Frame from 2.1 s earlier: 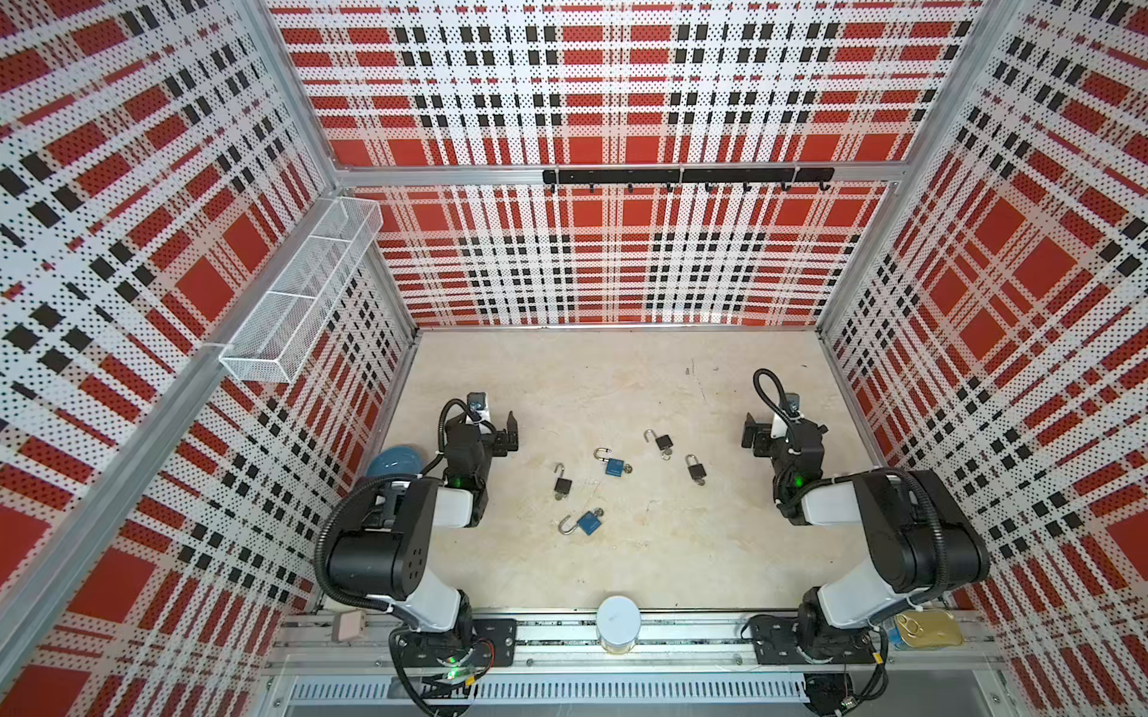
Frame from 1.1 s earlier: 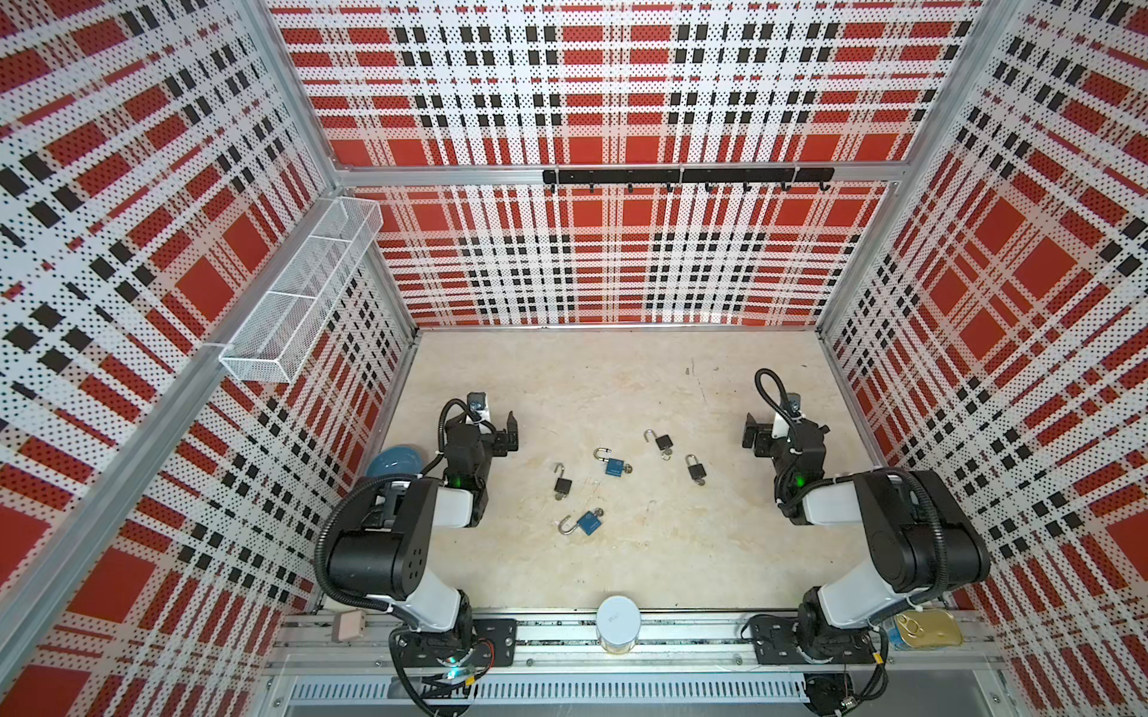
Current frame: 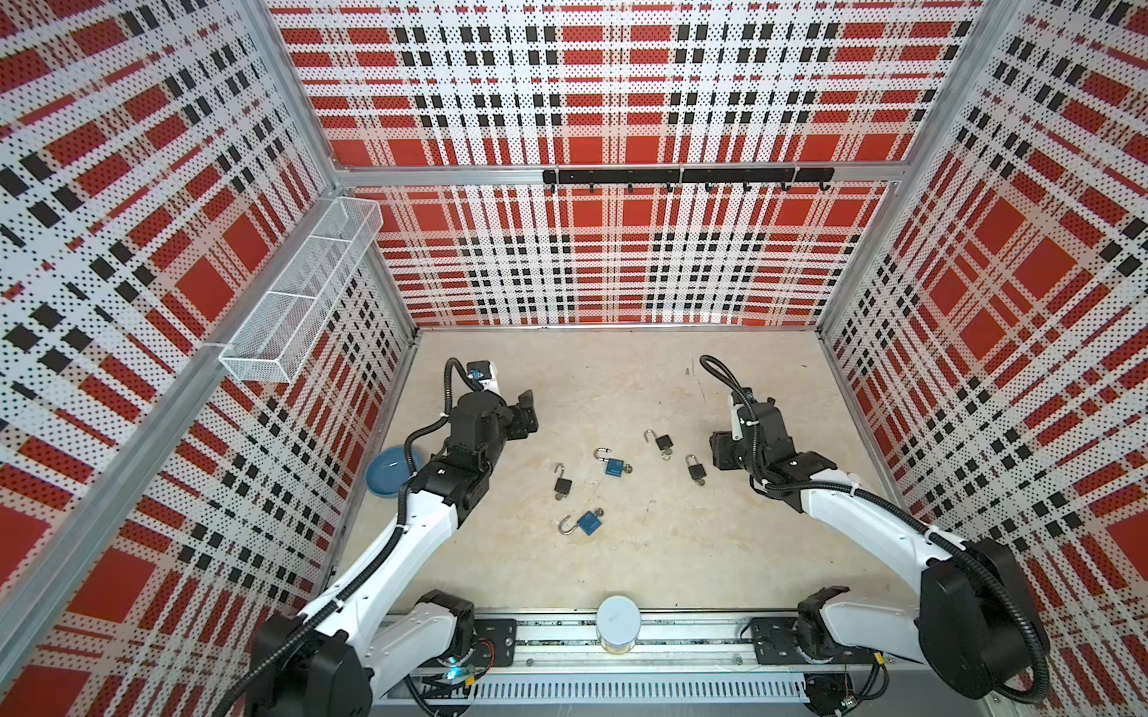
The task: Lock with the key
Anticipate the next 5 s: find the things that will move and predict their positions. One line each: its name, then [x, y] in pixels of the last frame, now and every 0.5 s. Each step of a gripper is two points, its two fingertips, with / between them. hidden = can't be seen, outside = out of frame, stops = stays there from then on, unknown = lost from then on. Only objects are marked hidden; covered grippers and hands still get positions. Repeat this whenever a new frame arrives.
black padlock: [696, 470] [696, 470] hidden hidden hidden hidden [667, 450] stops
robot's left gripper: [490, 398]/[529, 393] [497, 408]/[536, 404] [500, 409]/[538, 405] [502, 410]/[540, 406] [506, 412]/[542, 409] [527, 408]/[558, 408] [582, 431]/[603, 431] [635, 444]/[653, 445] [643, 441]/[658, 441] [649, 441]/[662, 441] [657, 443]/[666, 443]
robot's right gripper: [712, 439]/[736, 438] [693, 471]/[713, 469] [688, 469]/[705, 466] [691, 471]/[706, 468] [691, 471]/[704, 468] [686, 468]/[698, 466] [670, 457]/[682, 453] [661, 458]/[672, 453] stops

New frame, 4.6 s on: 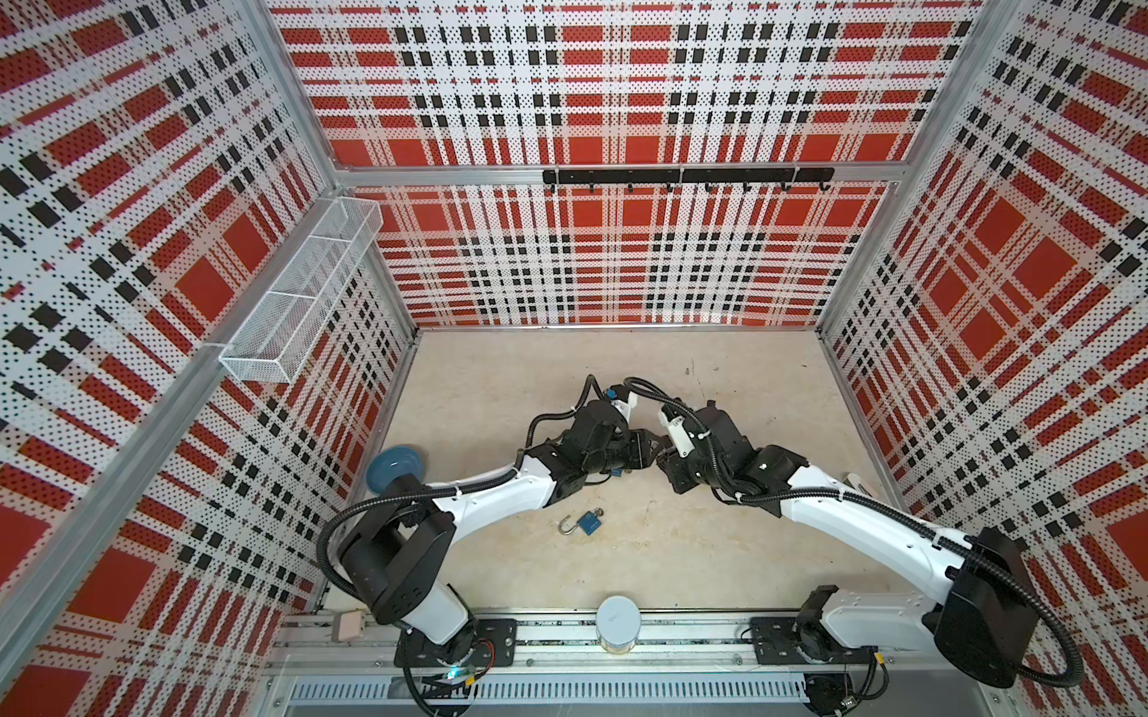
black padlock: [662, 450] [663, 449] [663, 448] [658, 440] [657, 420] [657, 416] stops
robot's left gripper: [652, 443]/[664, 443] [658, 443]/[666, 443] [665, 440]/[666, 440] [663, 436]/[663, 436] [655, 403]/[655, 403] [650, 394]/[650, 394] [652, 397]/[652, 397] [651, 396]/[652, 396] [652, 396]/[652, 395] [650, 397]/[652, 395] [601, 376]/[614, 372]
robot's right gripper: [660, 461]/[671, 455] [660, 461]/[672, 455] [661, 459]/[673, 454] [657, 457]/[677, 447] [674, 437]/[688, 429] [663, 428]/[675, 419] [657, 420]/[664, 413] stops

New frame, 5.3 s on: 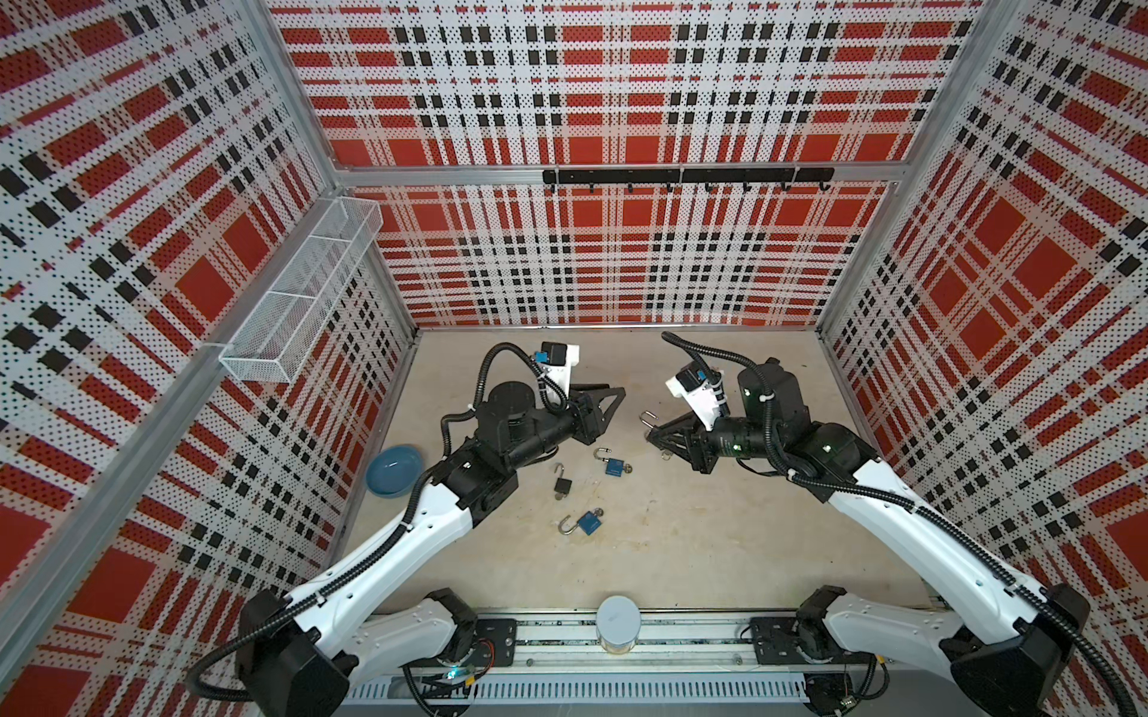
robot's left gripper: [608, 386]/[622, 391] [630, 405]/[639, 410] [643, 411]/[647, 414] [640, 411]/[644, 414] [633, 412]/[639, 417] [630, 415]/[637, 421] [630, 418]/[635, 423] [628, 420]/[632, 424] [627, 419]/[631, 422] stops

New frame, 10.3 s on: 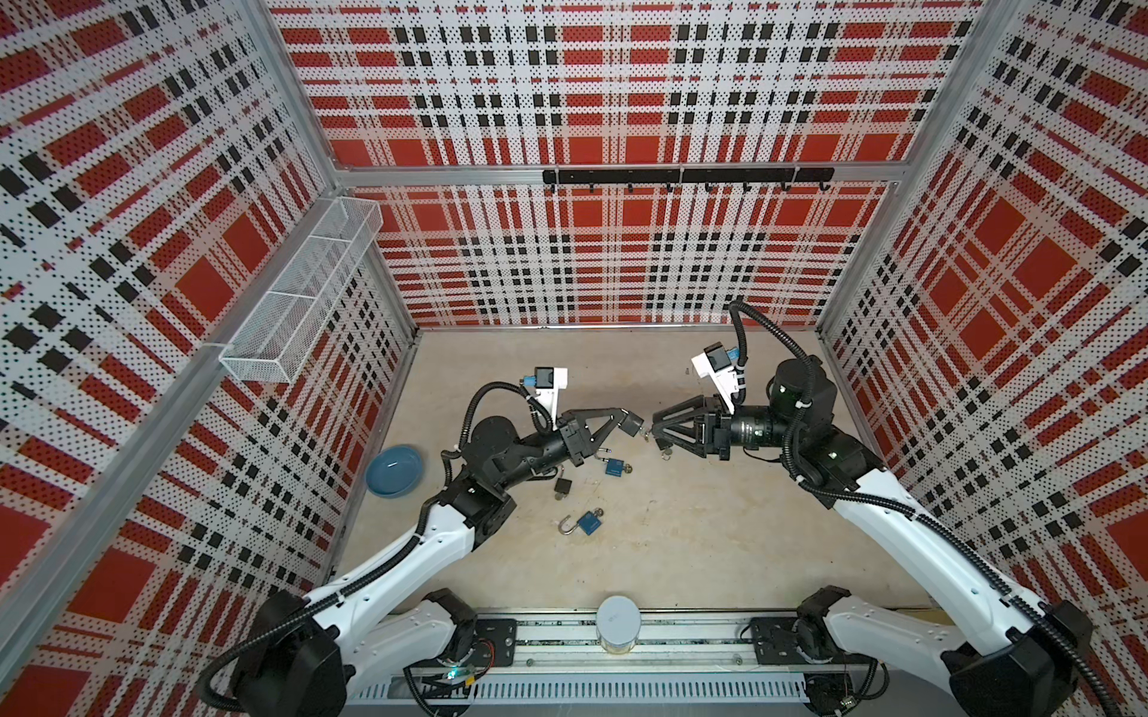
black padlock: [630, 421] [630, 417] [630, 413] [630, 410] [612, 396] [617, 410] [671, 458] [697, 476] [711, 492] stops
small silver key: [646, 434] [646, 427] [644, 422] [644, 419] [645, 418] [669, 423] [727, 438] [743, 445] [744, 448] [743, 454] [741, 461]
robot's left gripper: [620, 411]/[620, 412] [620, 407]/[620, 407] [619, 403]/[619, 403] [618, 398]/[618, 398] [610, 392]/[610, 392] [596, 388]/[597, 388] [669, 451]/[670, 452] [703, 466]/[704, 466] [714, 486]/[715, 486] [708, 488]/[716, 487] [696, 481]/[712, 481]
robot's right gripper: [654, 429]/[654, 420] [647, 423]/[648, 416] [645, 421]/[646, 416] [645, 420]/[645, 419] [648, 417]/[648, 417] [668, 418]/[668, 418] [730, 443]/[730, 443] [750, 454]/[750, 454] [749, 454]/[749, 454] [747, 456]/[748, 457] [747, 465]/[747, 466]

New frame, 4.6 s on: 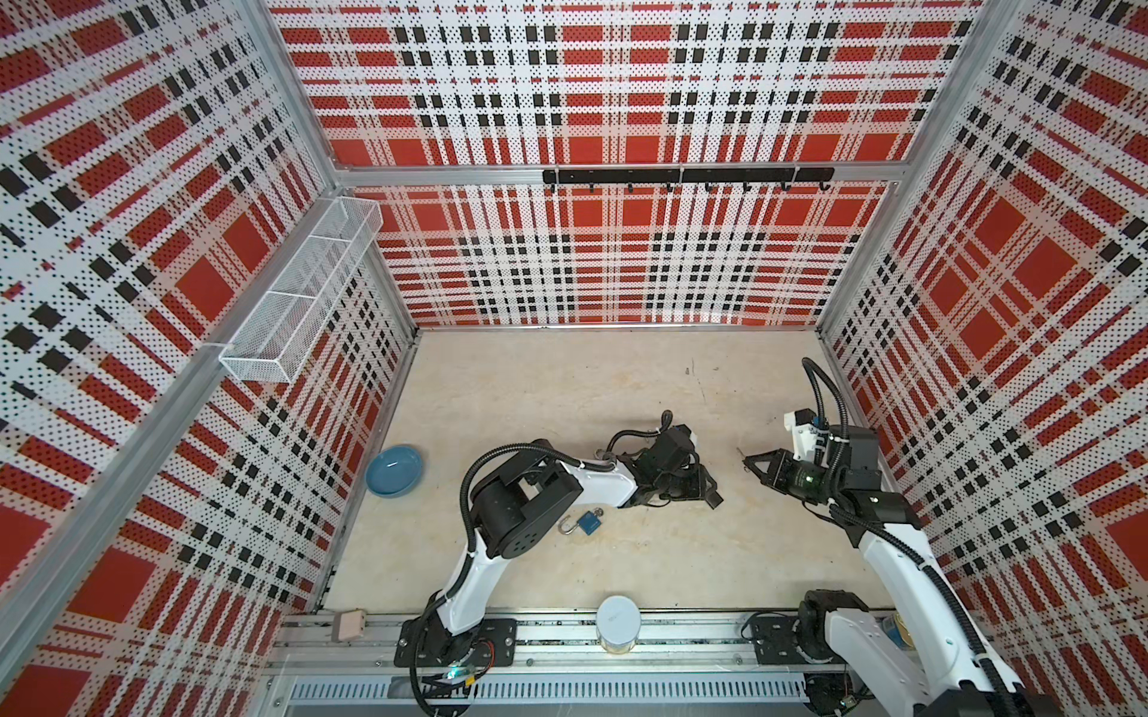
small silver key: [743, 455] [741, 462] [726, 479] [724, 490] stops
robot's left gripper: [705, 488]/[717, 487] [694, 475]/[710, 474] [670, 436]/[688, 436] [636, 431]/[654, 431] [633, 430]/[651, 430] [632, 430]/[649, 429] [627, 431]/[644, 430] [603, 437]/[620, 435] [577, 442]/[594, 438] stops
robot's right gripper: [747, 460]/[747, 460] [745, 468]/[745, 468] [730, 481]/[731, 481] [725, 490]/[725, 490] [722, 493]/[722, 493] [720, 493]/[724, 493] [712, 469]/[720, 470] [679, 445]/[692, 443] [657, 439]/[671, 435] stops

